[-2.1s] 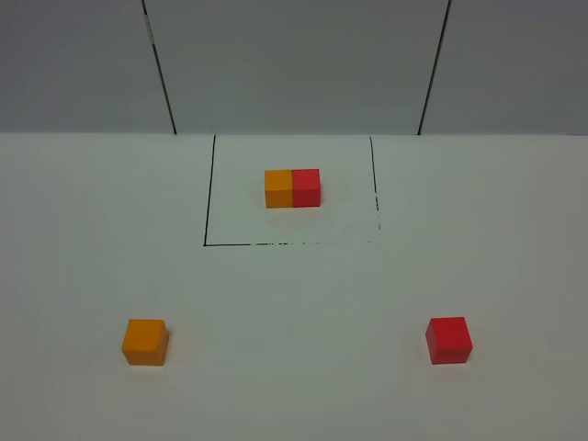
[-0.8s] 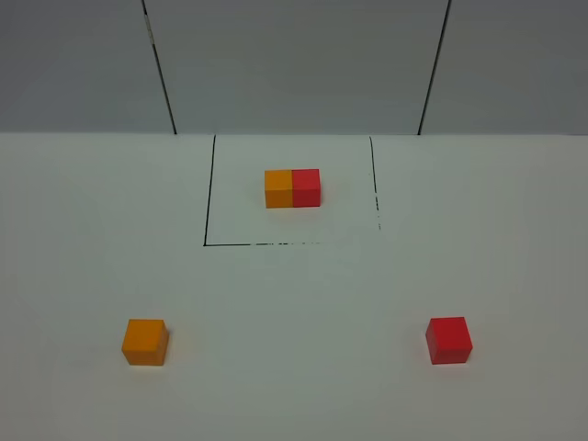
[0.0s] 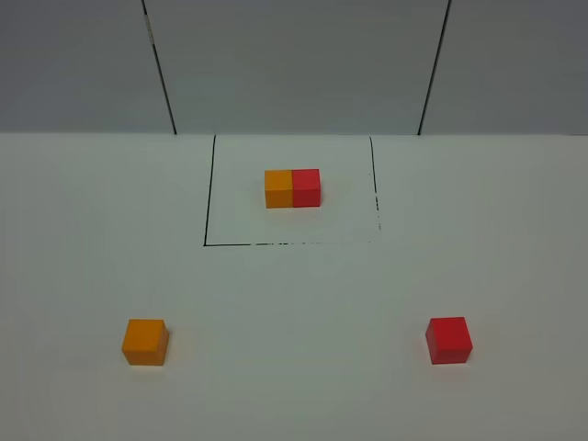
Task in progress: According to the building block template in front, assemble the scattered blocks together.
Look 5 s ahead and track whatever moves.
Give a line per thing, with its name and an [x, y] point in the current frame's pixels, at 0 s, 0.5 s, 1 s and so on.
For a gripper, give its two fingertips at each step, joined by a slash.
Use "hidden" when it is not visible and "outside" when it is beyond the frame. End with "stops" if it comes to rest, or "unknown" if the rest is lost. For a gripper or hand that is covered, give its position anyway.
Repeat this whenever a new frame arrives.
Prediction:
orange cube: [145, 342] [145, 342] [145, 342] [145, 342] [145, 342] [145, 342] hidden hidden hidden [205, 288] [240, 278]
left gripper: outside outside outside [86, 342]/[168, 347] [97, 348]/[174, 350] [105, 357]/[176, 358] [116, 332]/[167, 339] [127, 299]/[156, 314] [149, 276]/[156, 303] [201, 285]/[195, 331] [235, 275]/[229, 319]

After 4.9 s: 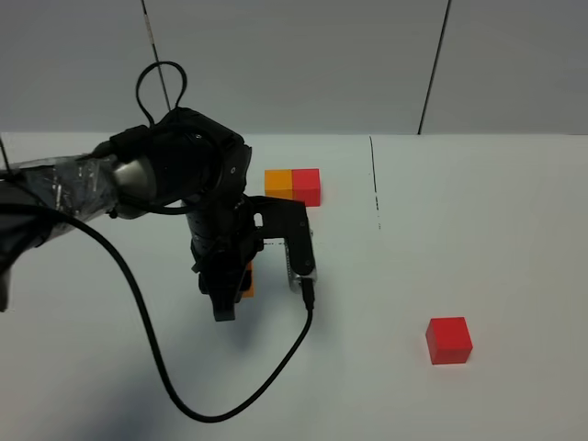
orange cube: [235, 275] [262, 296] [269, 295] stops
left gripper: [231, 272]/[225, 317] [257, 290]/[248, 332] [262, 290]/[253, 332] [260, 280]/[251, 329] [258, 270]/[250, 326] [253, 259]/[245, 321] [168, 241]/[159, 287] [83, 222]/[72, 252] outside outside outside

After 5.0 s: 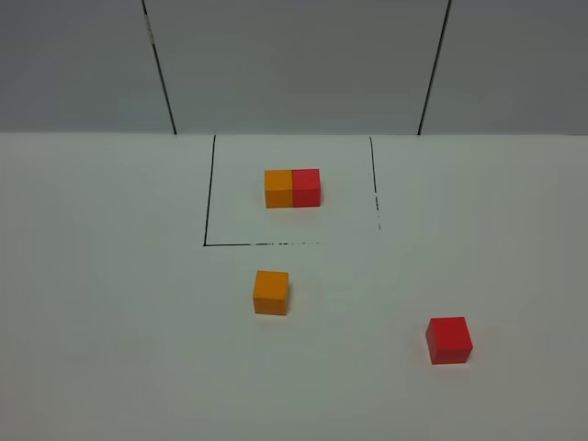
right gripper: outside outside outside outside outside outside outside outside [560, 366]/[564, 347] [495, 339]/[521, 321] [437, 354]/[488, 327]

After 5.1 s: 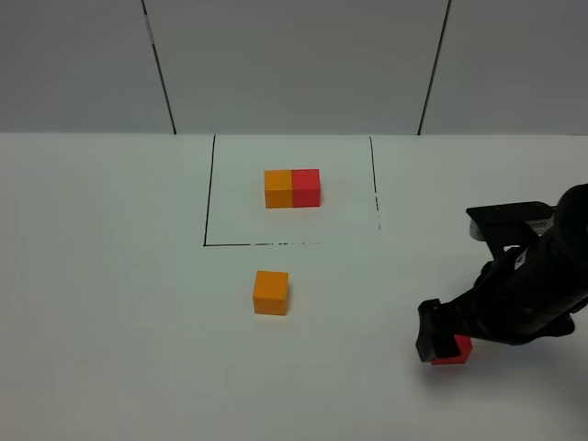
red cube: [448, 340] [448, 340] [449, 340] [451, 340] [435, 325] [395, 289] [362, 275] [338, 295] [334, 305] [323, 295] [310, 292]
right gripper: [424, 357]/[481, 329] [410, 368]/[480, 344] [405, 365]/[480, 348] [414, 365]/[478, 351] [423, 357]/[456, 338] [404, 332]/[409, 295] [384, 322]/[372, 275] [361, 334]/[351, 290] [355, 342]/[347, 299] [340, 331]/[335, 289] [323, 324]/[321, 284]

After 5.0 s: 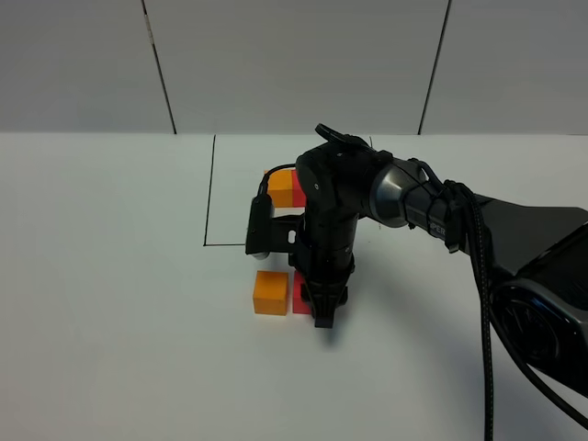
red cube: [310, 292] [307, 294] [303, 296] stops
right gripper: [323, 324]/[321, 284] [322, 325]/[318, 285] [319, 327]/[315, 287] [314, 332]/[313, 283] [316, 338]/[317, 278] [317, 326]/[320, 264] [338, 263]/[349, 209] [465, 187]/[481, 147] [573, 169]/[586, 133] outside outside

